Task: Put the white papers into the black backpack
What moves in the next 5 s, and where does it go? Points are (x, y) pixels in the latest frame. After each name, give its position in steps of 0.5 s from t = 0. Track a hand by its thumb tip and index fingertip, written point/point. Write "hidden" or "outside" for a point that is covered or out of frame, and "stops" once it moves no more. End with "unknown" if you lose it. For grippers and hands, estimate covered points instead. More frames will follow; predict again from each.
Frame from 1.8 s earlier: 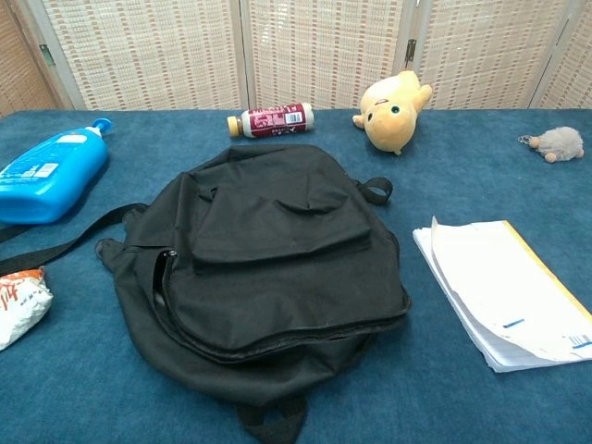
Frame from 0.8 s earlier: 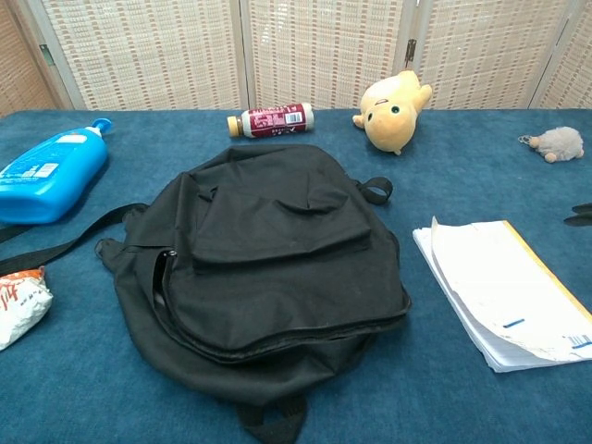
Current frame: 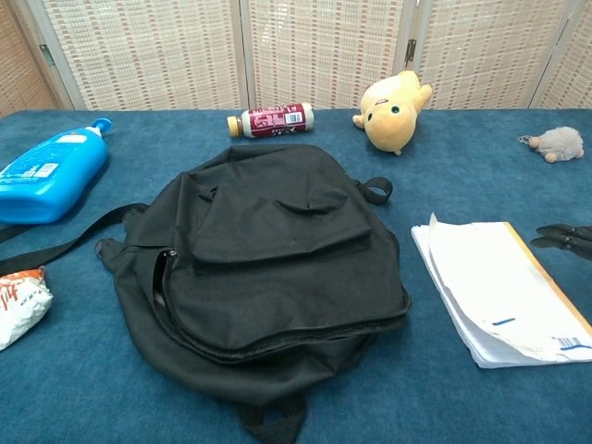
white papers with orange spine: (502, 292) (495, 292) (495, 292) (495, 292) (495, 292) (486, 287) (464, 274) (442, 261) (441, 258) (444, 259) (453, 255)
right robot hand: (590, 344)/(532, 242) (579, 338)/(511, 240) (590, 331)/(527, 233) (590, 336)/(523, 249) (588, 337)/(522, 260) (571, 328)/(505, 254) (540, 307)/(476, 237) (500, 289)/(436, 220) (482, 287)/(422, 227) (487, 283)/(449, 254) (498, 279)/(486, 266)

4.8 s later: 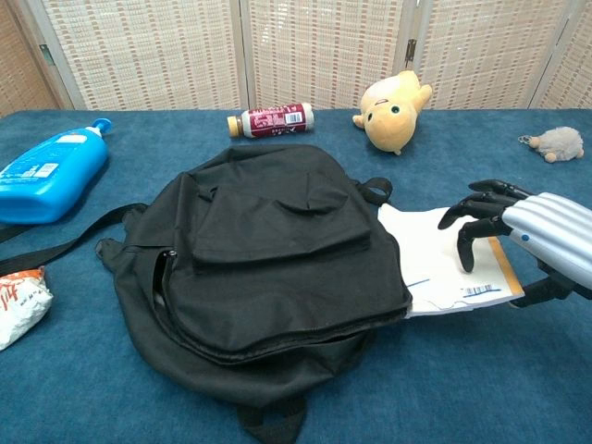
white papers with orange spine: (446, 260) (464, 249) (517, 173) (534, 110) (534, 87) (536, 94) (539, 101) (539, 104) (531, 70) (515, 122) (459, 229)
black backpack: (259, 273) (259, 273) (259, 273) (259, 273) (259, 273) (259, 273) (259, 273) (257, 273) (255, 272) (256, 262) (257, 256)
left robot hand: outside outside (0, 220)/(56, 92) (59, 258)/(145, 138) (154, 312)/(249, 213) (197, 331)/(278, 244) (219, 333)/(282, 261) (245, 304)/(271, 265) (249, 238)/(264, 209) (244, 181)/(256, 160) (247, 155)/(256, 139)
right robot hand: (489, 284)/(468, 269) (512, 272)/(512, 262) (566, 189)/(569, 171) (590, 123)/(590, 101) (590, 93)/(590, 70) (590, 102)/(590, 79) (590, 111)/(590, 88) (590, 114)/(590, 92) (590, 84)/(590, 57) (590, 142)/(590, 107) (590, 235)/(590, 203)

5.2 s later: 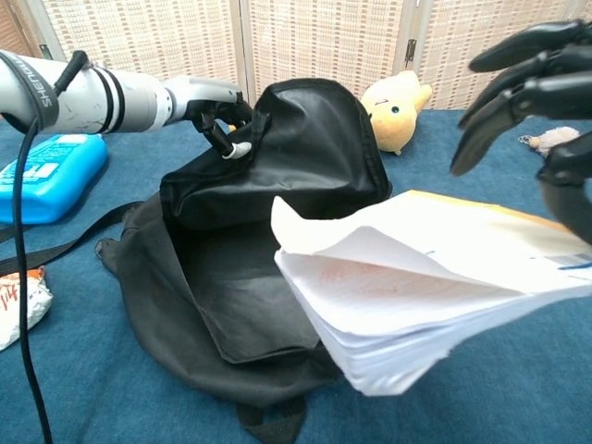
white papers with orange spine: (433, 275) (353, 258) (287, 270) (252, 268) (253, 269) (259, 262) (247, 262) (246, 258) (240, 255) (260, 265) (267, 270)
black backpack: (258, 253) (257, 251) (256, 250) (256, 247) (256, 244) (256, 239) (256, 236) (255, 234) (255, 234) (255, 236) (255, 241)
left robot hand: (249, 147)/(257, 132) (246, 142)/(253, 127) (244, 139)/(252, 124) (237, 135)/(245, 119) (232, 132)/(239, 115) (232, 129)/(239, 112) (231, 126)/(238, 110) (227, 124)/(233, 107) (225, 124)/(231, 107) (223, 126)/(230, 109) (220, 135)/(232, 113)
right robot hand: (590, 273)/(590, 244) (453, 278)/(459, 255) (358, 297)/(370, 280) (301, 298)/(314, 282) (302, 291)/(317, 279) (306, 273)/(323, 263) (292, 268)/(308, 258) (288, 263)/(303, 254) (283, 259)/(276, 241) (313, 260)/(220, 207) (377, 247)/(278, 189)

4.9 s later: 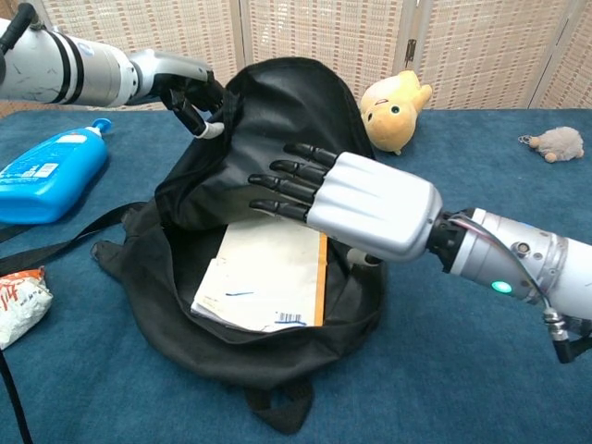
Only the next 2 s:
black backpack: (255, 238) (256, 252) (256, 263) stops
left robot hand: (222, 128)/(230, 110) (214, 165)/(238, 123) (164, 161)/(200, 104) (75, 149)/(107, 79) (7, 147)/(34, 70)
right robot hand: (350, 255)/(251, 204) (485, 211)/(386, 128) (563, 183)/(474, 75) (590, 168)/(512, 55) outside

